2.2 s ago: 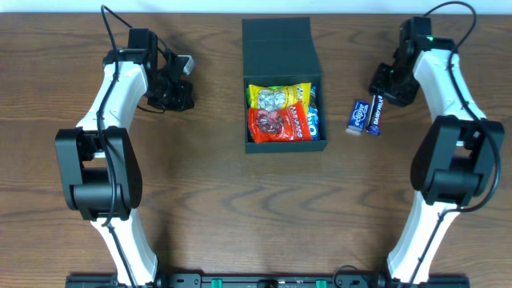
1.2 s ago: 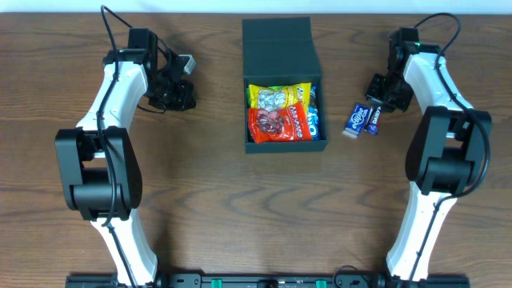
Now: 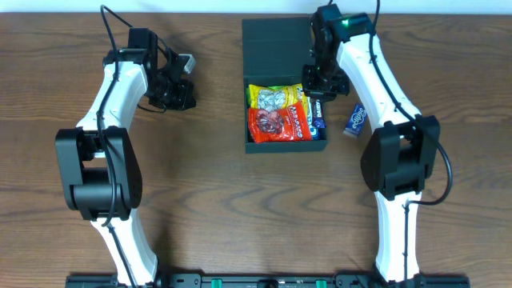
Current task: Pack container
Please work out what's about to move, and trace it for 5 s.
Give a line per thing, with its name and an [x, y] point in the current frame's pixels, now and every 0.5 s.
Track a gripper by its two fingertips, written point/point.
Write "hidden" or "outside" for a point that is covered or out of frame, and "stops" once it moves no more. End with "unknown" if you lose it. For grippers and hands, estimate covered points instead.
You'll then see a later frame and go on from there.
blue Eclipse gum pack: [356, 120] [356, 120] [356, 120] [356, 120] [356, 121] [353, 104] [350, 83] [297, 93] [302, 98] stops
left gripper: [195, 102]/[194, 106] [195, 102]/[194, 106] [195, 102]/[194, 106] [200, 100]/[198, 104] [203, 89]/[201, 92] [207, 87]/[205, 91] [211, 89]/[210, 92] [211, 89]/[210, 92] [212, 90]/[210, 93] [213, 77]/[211, 80] [213, 64]/[212, 67]
right gripper: [310, 95]/[322, 96] [305, 91]/[330, 98] [345, 91]/[374, 101] [347, 108]/[374, 123] [348, 113]/[368, 124] [346, 97]/[364, 105] [342, 77]/[361, 83] [289, 86]/[307, 88] [285, 90]/[314, 92] [306, 74]/[325, 77] [328, 59]/[336, 63]

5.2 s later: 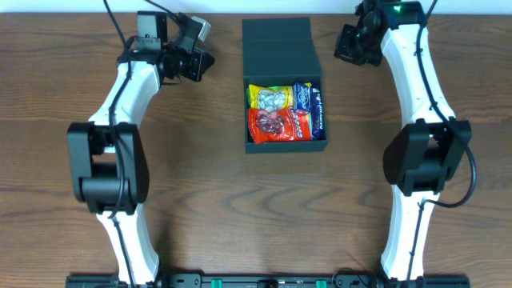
dark green box with hinged lid: [283, 86] [283, 86] [283, 86] [282, 85] [281, 82] [282, 77] [283, 91] [282, 112] stops
left gripper: [214, 59]/[213, 62] [222, 56]/[221, 60] [235, 57]/[234, 60] [242, 58]/[241, 62] [242, 53]/[241, 57] [240, 42]/[239, 47] [235, 45]/[234, 48] [232, 54]/[231, 58] [231, 57]/[229, 60] [234, 47]/[232, 50] [211, 87]/[209, 92]
right gripper: [335, 54]/[339, 58] [329, 61]/[332, 65] [322, 63]/[325, 66] [315, 55]/[318, 60] [313, 47]/[315, 53] [321, 33]/[323, 39] [326, 48]/[328, 53] [322, 63]/[324, 67] [328, 51]/[329, 55] [332, 32]/[334, 36] [342, 64]/[344, 68]

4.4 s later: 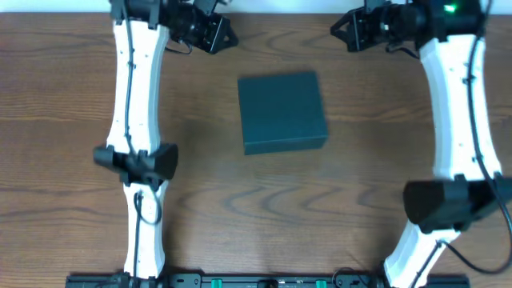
left gripper: [238, 41]/[236, 44] [211, 87]/[209, 92] outside outside [132, 284]/[178, 266] [113, 239]/[175, 230] [106, 205]/[168, 193] [104, 186]/[162, 171] stops
right gripper: [330, 29]/[332, 33] [346, 52]/[348, 56] [316, 139]/[321, 143] [309, 207]/[311, 211] [304, 214]/[306, 218] [303, 212]/[305, 216] [303, 212]/[305, 216] [303, 212]/[305, 216] [303, 212]/[305, 216] [305, 212]/[313, 211] [309, 211]/[333, 198]

